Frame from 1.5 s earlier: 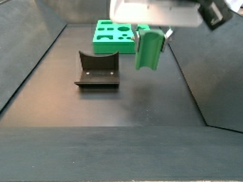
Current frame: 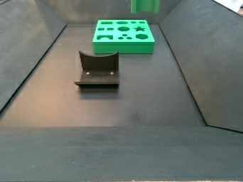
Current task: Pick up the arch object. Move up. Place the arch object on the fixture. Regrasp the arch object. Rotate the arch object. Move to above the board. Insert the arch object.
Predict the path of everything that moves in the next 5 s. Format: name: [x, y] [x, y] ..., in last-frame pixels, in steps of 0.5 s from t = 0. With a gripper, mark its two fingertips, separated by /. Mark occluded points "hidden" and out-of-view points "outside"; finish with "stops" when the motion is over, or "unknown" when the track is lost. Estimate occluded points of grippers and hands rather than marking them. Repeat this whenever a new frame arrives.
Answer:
green arch block: [145, 5] hidden hidden hidden hidden [115, 5] [111, 9] [107, 13] [106, 19] [105, 23] [105, 23]
gripper: outside outside outside outside outside outside [102, 9]/[113, 10] [102, 10]/[113, 11] [101, 20]/[112, 21] [99, 22]/[110, 23] [100, 23]/[110, 24]

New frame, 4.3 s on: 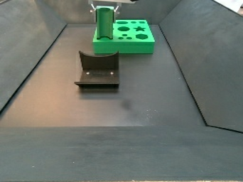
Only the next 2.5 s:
green arch block: [105, 22] [106, 23] [105, 22] [106, 23] [105, 29] [104, 35]
gripper: [99, 21]/[110, 22] [100, 23]/[110, 23] [99, 22]/[110, 22] [100, 23]/[110, 23] [100, 26]/[110, 26] [99, 36]/[109, 36]

